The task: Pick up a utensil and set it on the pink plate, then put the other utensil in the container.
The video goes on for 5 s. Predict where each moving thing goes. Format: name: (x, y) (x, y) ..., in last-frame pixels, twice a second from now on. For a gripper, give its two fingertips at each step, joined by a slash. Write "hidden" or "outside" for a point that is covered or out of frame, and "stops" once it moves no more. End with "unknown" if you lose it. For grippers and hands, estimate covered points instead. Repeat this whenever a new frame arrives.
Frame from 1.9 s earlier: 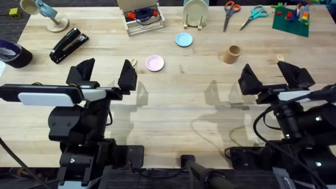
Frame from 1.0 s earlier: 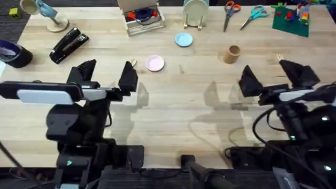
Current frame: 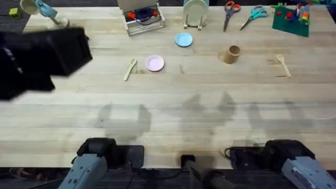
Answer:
wooden spoon: (130, 69) (130, 69) (130, 69) (130, 69) (130, 69) (130, 69) (130, 69) (129, 69) (125, 68) (124, 56) (136, 50)
robot's left gripper: (17, 32)/(77, 34) (51, 17)/(98, 17) (72, 26)/(111, 26) (92, 32)/(123, 38) (111, 56)/(134, 62) (118, 61)/(138, 66) (123, 64)/(136, 67) (130, 66)/(130, 66) (127, 63)/(127, 63) (123, 51)/(123, 51) (141, 42)/(141, 42)
robot's right gripper: outside (312, 42)/outside (292, 49)/outside stops

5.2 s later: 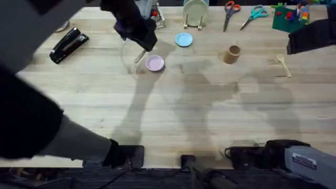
wooden spoon: (143, 53) (150, 58) (151, 60) (153, 61) (154, 64) stops
robot's left gripper: (147, 47)/(147, 47) (154, 52)/(154, 52) (155, 57)/(155, 57) (156, 59)/(156, 59) (154, 58)/(159, 60) (151, 57)/(160, 60) (140, 38)/(161, 46) (132, 27)/(159, 38) (148, 34)/(170, 46) (167, 39)/(184, 55) (177, 46)/(190, 67)

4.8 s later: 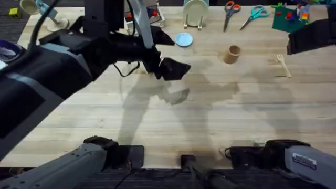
robot's right gripper: (292, 49)/outside (299, 47)/outside (318, 55)/outside (308, 56)/outside (285, 59)/(308, 57) (270, 59)/(290, 55) (268, 65)/(287, 61) (269, 65)/(287, 62) (267, 66)/(286, 63) (271, 65)/(284, 63) (278, 65)/(278, 65)

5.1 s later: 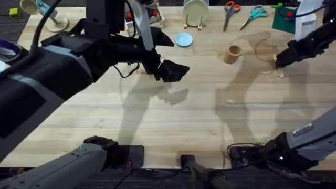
wooden fork: (278, 66) (288, 54) (293, 36) (299, 19) (303, 5) hidden hidden (252, 11) (244, 23) (236, 35) (232, 43)
robot's right gripper: (278, 65)/(278, 65) (288, 53)/(288, 53) (307, 27)/(307, 27) outside outside outside outside (253, 11)/(253, 11) (244, 24)/(244, 24) (238, 35)/(238, 35) (233, 44)/(233, 43)

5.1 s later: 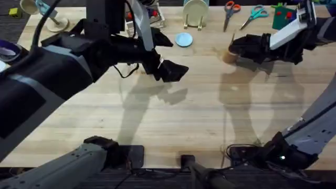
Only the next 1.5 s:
robot's right gripper: (232, 44)/(233, 43) (232, 47)/(233, 40) (242, 32)/(243, 24) (256, 22)/(254, 14)

